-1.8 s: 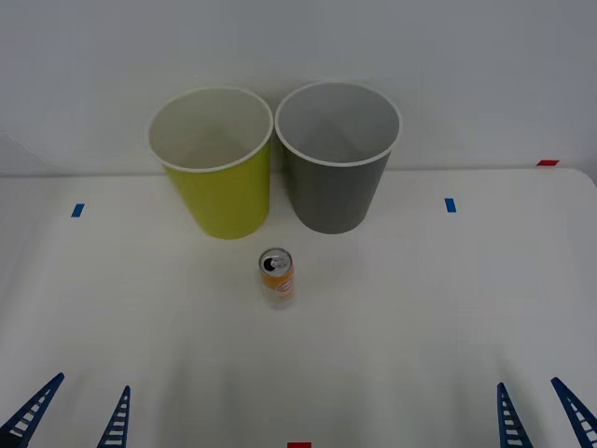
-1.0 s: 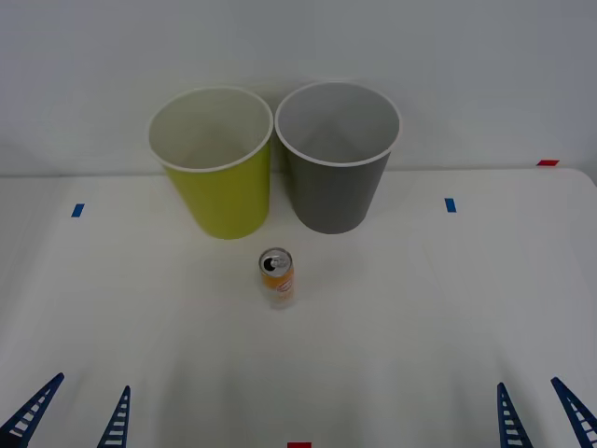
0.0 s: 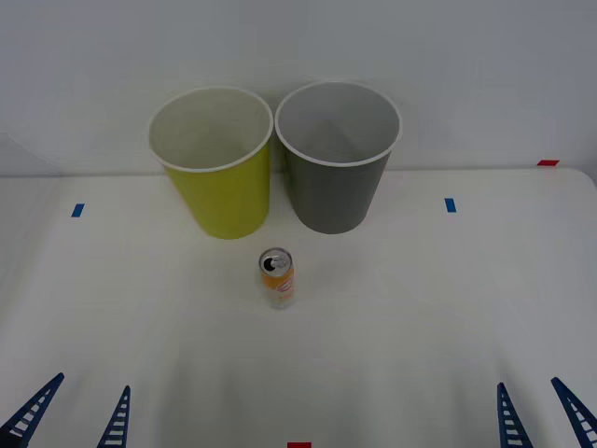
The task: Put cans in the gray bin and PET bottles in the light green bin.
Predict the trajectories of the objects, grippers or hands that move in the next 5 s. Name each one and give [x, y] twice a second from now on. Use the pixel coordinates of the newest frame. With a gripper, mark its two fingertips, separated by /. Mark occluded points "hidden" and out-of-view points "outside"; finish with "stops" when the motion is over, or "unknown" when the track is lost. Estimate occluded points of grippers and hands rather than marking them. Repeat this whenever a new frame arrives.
robot's left gripper: [124, 390]/[64, 378] [124, 390]/[64, 378] [124, 390]/[64, 378] [126, 397]/[67, 385] [136, 369]/[67, 341] [197, 343]/[139, 306] [252, 326]/[202, 287] [275, 312]/[225, 276] [293, 297]/[245, 263] [311, 286]/[264, 253] [299, 271]/[284, 260]

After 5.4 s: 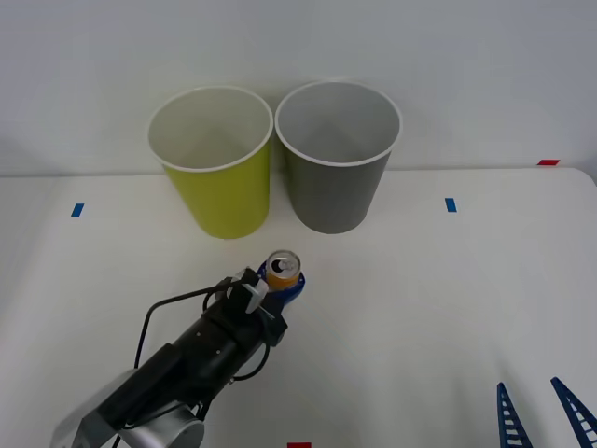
orange and white soda can: [284, 280] [274, 251] [264, 222] [255, 189] [279, 103] [323, 48] [350, 40] [364, 52] [357, 88] hidden hidden
robot's left gripper: [294, 267]/[293, 266] [293, 257]/[292, 256] [278, 235]/[277, 233] [271, 173]/[269, 172] [292, 89]/[290, 87] [340, 29]/[337, 28] [369, 23]/[367, 22] [381, 32]/[374, 29] [399, 26]/[340, 7] [354, 24]/outside [285, 143]/[235, 114]

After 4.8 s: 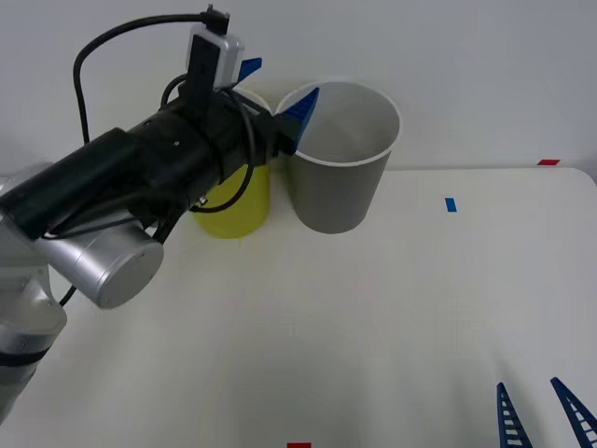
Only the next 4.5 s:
robot's left gripper: [311, 96]/[261, 68] [250, 205]/[201, 176] [218, 255]/[177, 242] [211, 292]/[173, 278] [199, 341]/[159, 324] [163, 397]/[120, 383] [151, 412]/[106, 400] stops

